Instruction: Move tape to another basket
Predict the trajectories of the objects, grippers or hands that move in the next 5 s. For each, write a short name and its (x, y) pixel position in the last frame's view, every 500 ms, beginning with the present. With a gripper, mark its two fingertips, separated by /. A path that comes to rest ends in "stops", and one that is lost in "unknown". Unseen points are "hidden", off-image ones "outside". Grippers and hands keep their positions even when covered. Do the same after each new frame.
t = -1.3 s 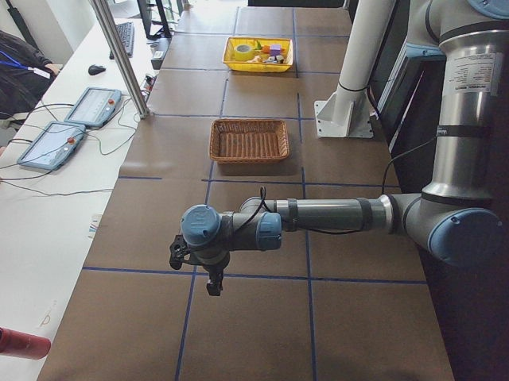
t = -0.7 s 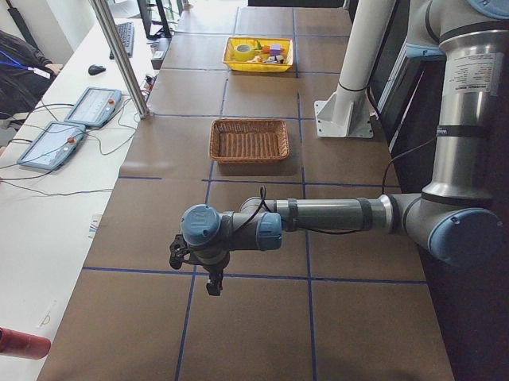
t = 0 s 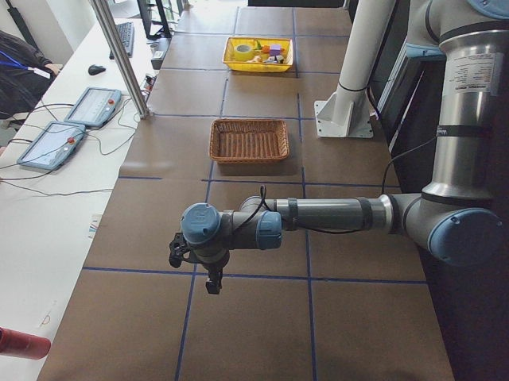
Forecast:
robot's right gripper: (251, 2)/outside (247, 6)/(245, 1) (244, 19)/(244, 13) (243, 30)/(244, 25) (241, 41)/(242, 35) (242, 49)/(243, 42) (243, 51)/(244, 44) (245, 53)/(245, 46) (245, 54)/(246, 47) stops

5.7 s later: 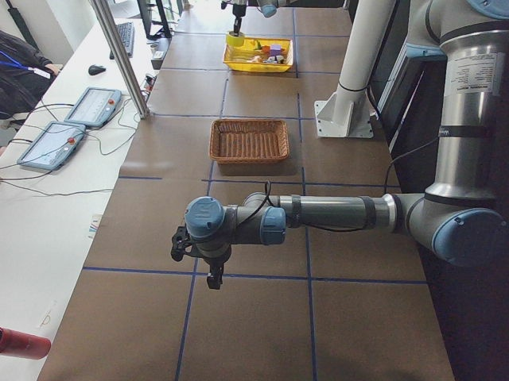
yellow tape roll: (235, 39) (233, 50) (232, 60) (246, 61) (259, 61) (275, 53) (286, 51) (294, 51) stops
robot's left gripper: (220, 281)/(225, 252) (215, 259)/(222, 231) (216, 212)/(219, 188) (230, 174)/(230, 150) (240, 140)/(238, 116) (252, 115)/(247, 92) (262, 90)/(252, 69) (268, 65)/(254, 47) (280, 60)/(265, 45) (288, 56)/(274, 41) (291, 54)/(276, 39)
robot's right gripper: (234, 41)/(234, 40) (232, 57)/(233, 57) (236, 68)/(237, 68) (245, 69)/(246, 71) (258, 71)/(259, 73) (273, 63)/(274, 65) (289, 61)/(289, 64) (294, 63)/(295, 66) stops

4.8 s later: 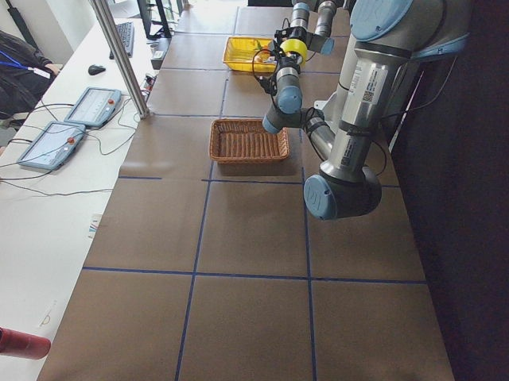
yellow tape roll: (293, 52) (294, 53) (295, 53) (297, 53) (298, 51) (293, 58) (281, 74) (269, 90) (262, 104) (259, 120) (256, 139)
robot's left gripper: (290, 54)/(275, 40) (293, 53)/(278, 38) (296, 52)/(281, 38) (294, 48)/(284, 39) (289, 44)/(289, 44) (284, 44)/(284, 44) (269, 63)/(269, 63) (264, 79)/(264, 79) (259, 103)/(259, 102) (262, 125)/(262, 125) (256, 134)/(256, 134)
robot's right gripper: (292, 65)/(292, 68) (292, 65)/(293, 68) (293, 66)/(294, 69) (293, 66)/(294, 70) (291, 58)/(295, 73) (291, 57)/(294, 73) (283, 59)/(286, 73) (262, 61)/(265, 68) (245, 62)/(248, 61) (241, 53)/(241, 46) (239, 46)/(238, 39)

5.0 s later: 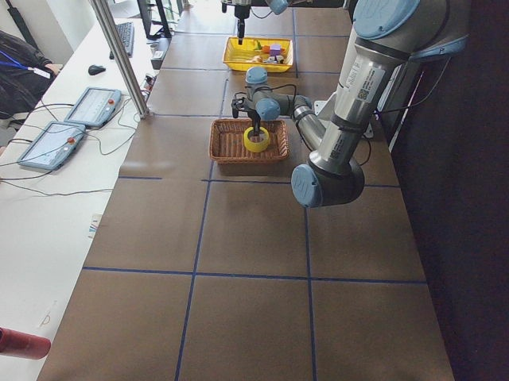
yellow tape roll: (256, 139) (252, 141) (248, 144) stops
robot's left gripper: (257, 133)/(257, 133) (250, 136)/(250, 136) (248, 139)/(248, 134) (238, 145)/(239, 130) (224, 163)/(228, 147) (220, 201)/(227, 181) (224, 234)/(230, 211) (226, 259)/(231, 233) (226, 265)/(230, 238) (225, 277)/(230, 249) (227, 286)/(231, 256)
robot's right gripper: (239, 46)/(238, 39) (238, 44)/(237, 37) (237, 43)/(236, 36) (235, 35)/(232, 26) (239, 21)/(235, 15) (244, 8)/(240, 3) (250, 3)/outside stops

